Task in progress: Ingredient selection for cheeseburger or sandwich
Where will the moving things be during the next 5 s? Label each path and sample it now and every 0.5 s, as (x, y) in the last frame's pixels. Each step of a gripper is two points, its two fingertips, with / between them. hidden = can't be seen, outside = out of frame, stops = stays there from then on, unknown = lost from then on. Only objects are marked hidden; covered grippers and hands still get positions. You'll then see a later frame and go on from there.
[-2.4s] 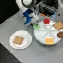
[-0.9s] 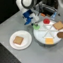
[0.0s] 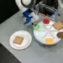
green lettuce leaf: (37, 27) (35, 26) (33, 24) (26, 28) (21, 31) (17, 36) (16, 39) (16, 39) (17, 39) (17, 39) (17, 38)
gripper: (35, 26)/(36, 26) (35, 24)/(35, 24) (33, 23)/(33, 23) (26, 26)/(26, 26) (21, 29)/(21, 29) (16, 35)/(16, 35) (15, 37)/(15, 37) (15, 37)/(15, 37) (16, 38)/(16, 38) (17, 37)/(17, 38) (17, 37)/(17, 37)

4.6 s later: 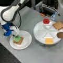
green lettuce leaf: (17, 38) (17, 38) (17, 38) (17, 38) (17, 39) (18, 40) (18, 40) (18, 41) stops
gripper: (17, 37)/(17, 37) (17, 37)/(17, 37) (16, 37)/(16, 37) (16, 37)/(16, 37) (16, 38)/(16, 38) (17, 39)/(17, 39) (16, 39)/(18, 39) (12, 36)/(17, 36) (11, 31)/(17, 31) (14, 28)/(19, 29) (27, 26)/(33, 29)

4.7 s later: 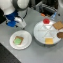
brown burger patty: (61, 35) (61, 35) (61, 35) (61, 35) (61, 35) (61, 35) (61, 35) (61, 35) (61, 35) (61, 33) (61, 29)
yellow cheese slice: (49, 41) (49, 41) (49, 41) (49, 41) (49, 41) (49, 41) (49, 41) (49, 41) (49, 41) (52, 41) (56, 39)
gripper: (18, 27)/(23, 29) (34, 26)/(40, 30) (42, 26)/(49, 30) (45, 28)/(53, 32) (45, 28)/(53, 32) (44, 27)/(52, 31) (44, 27)/(52, 31) (43, 27)/(51, 31) (43, 28)/(50, 31) (43, 29)/(51, 32) (43, 29)/(52, 29)

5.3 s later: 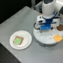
gripper: (43, 30)/(51, 29) (43, 30)/(51, 29) (43, 28)/(52, 27) (44, 23)/(54, 24) (41, 18)/(50, 20) (37, 13)/(44, 16) (36, 14)/(42, 17) (35, 18)/(40, 21) (37, 20)/(42, 23) (37, 21)/(42, 23) (37, 21)/(42, 23)

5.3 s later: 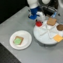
gripper: (37, 21)/(42, 23) (37, 22)/(42, 23) (37, 21)/(41, 21) (37, 21)/(42, 21) (37, 22)/(41, 22) (36, 23)/(40, 23) (36, 23)/(40, 23) (36, 23)/(40, 23) (37, 23)/(40, 23) (38, 23)/(39, 23) (38, 23)/(38, 23)

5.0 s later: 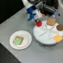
red tomato slice: (39, 23) (37, 23) (32, 22) (22, 27) (15, 32) (15, 35) (15, 37) (15, 38) (16, 38) (16, 38) (16, 38)
gripper: (38, 23)/(38, 23) (36, 22)/(36, 22) (31, 22)/(31, 22) (20, 27)/(20, 27) (13, 32)/(14, 32) (14, 34)/(14, 34) (14, 37)/(15, 37) (14, 37)/(15, 37) (15, 39)/(16, 39) (15, 38)/(16, 38) (16, 38)/(16, 38)

